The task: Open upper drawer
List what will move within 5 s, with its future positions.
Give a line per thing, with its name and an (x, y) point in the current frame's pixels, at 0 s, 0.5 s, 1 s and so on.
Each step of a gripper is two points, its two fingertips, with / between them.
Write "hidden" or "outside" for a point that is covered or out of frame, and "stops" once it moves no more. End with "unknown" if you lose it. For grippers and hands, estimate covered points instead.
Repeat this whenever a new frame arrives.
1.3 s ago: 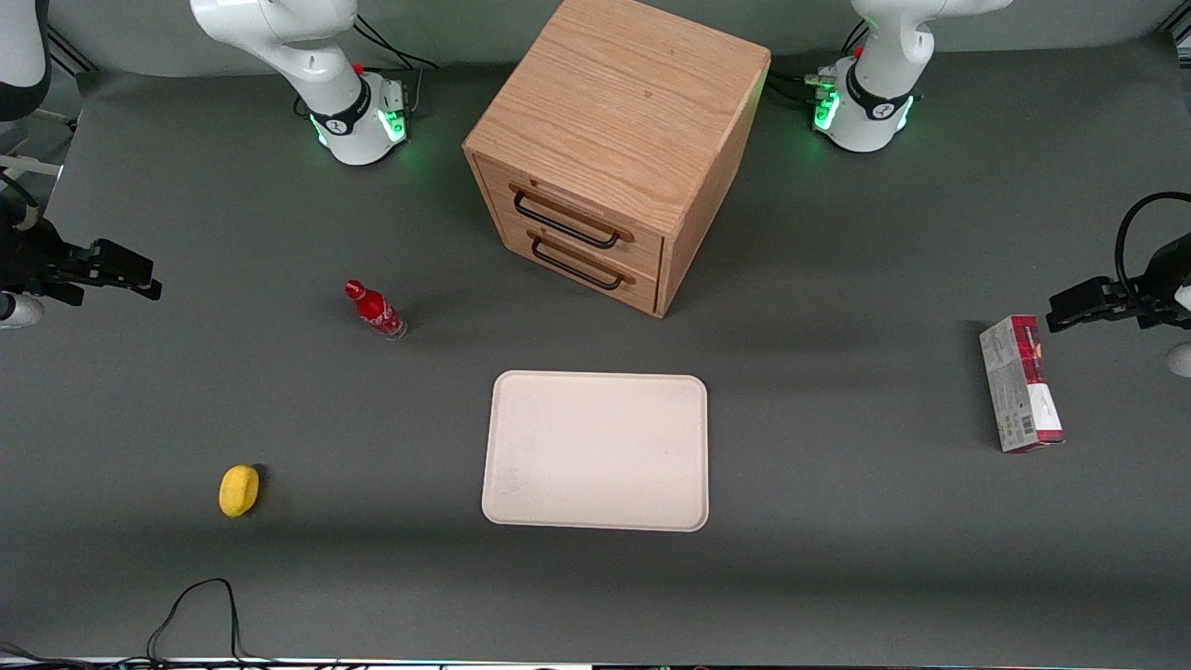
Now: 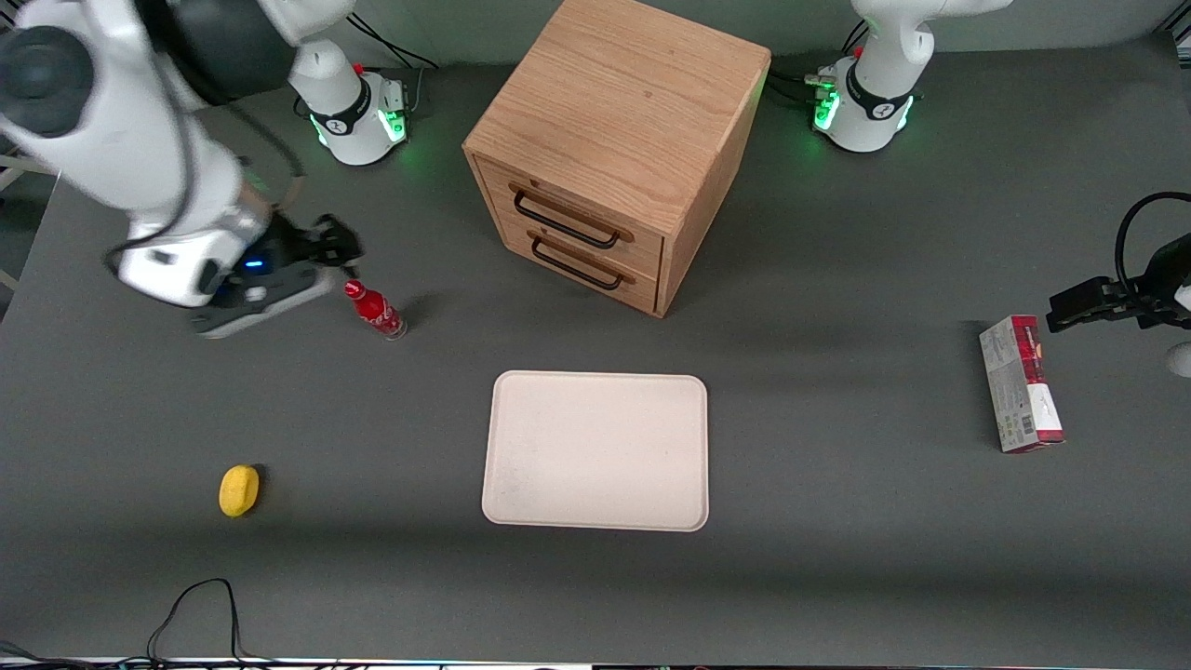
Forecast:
wooden upper drawer with black handle: (608, 155) (608, 155) (608, 155) (608, 155) (608, 155) (608, 155) (608, 155) (608, 155) (596, 177) (583, 199) (572, 219)
gripper: (283, 303)/(351, 274) (446, 273)/(499, 231) (499, 239)/(541, 188) (502, 236)/(538, 181) (524, 251)/(557, 199) (534, 266)/(566, 217) (533, 268)/(565, 219) (529, 278)/(561, 231) (528, 282)/(560, 236) (496, 317)/(530, 271) (472, 354)/(506, 305)

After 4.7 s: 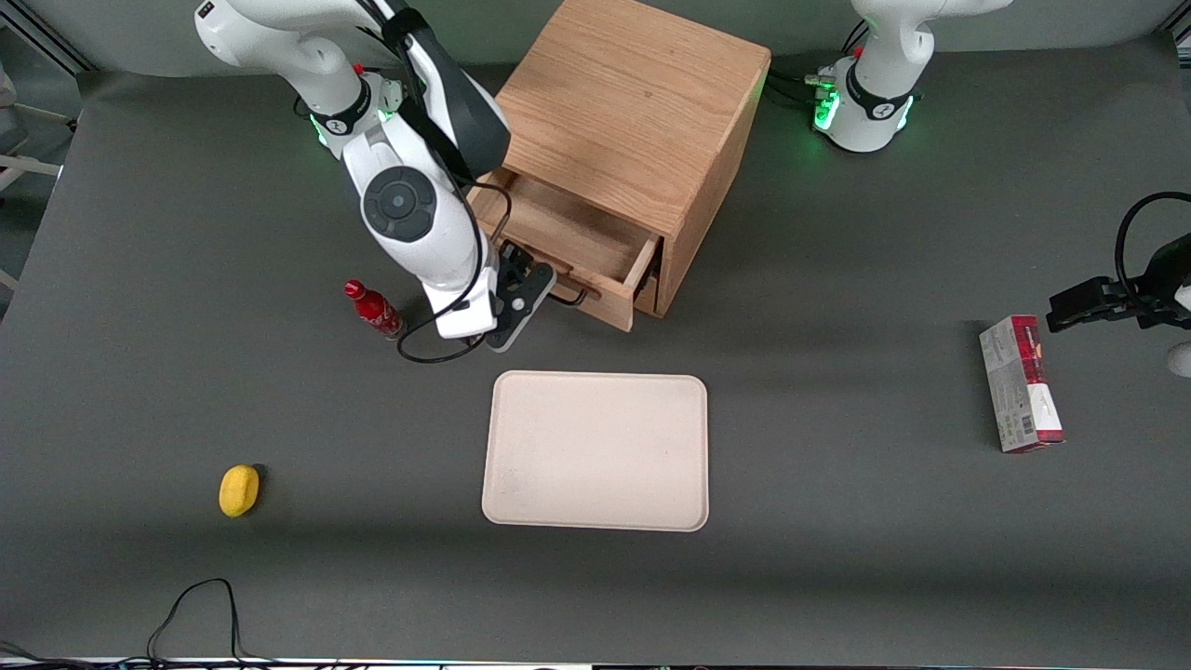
wooden upper drawer with black handle: (579, 207) (568, 225) (557, 245) (549, 258) (542, 269) (536, 279) stops
gripper: (487, 331)/(521, 284) (474, 362)/(508, 313) (469, 383)/(503, 334) (451, 408)/(487, 359) (445, 417)/(482, 368) (434, 417)/(473, 366) (373, 386)/(421, 330) (210, 340)/(284, 302) (120, 327)/(200, 308) (89, 305)/(162, 289) (99, 317)/(171, 307)

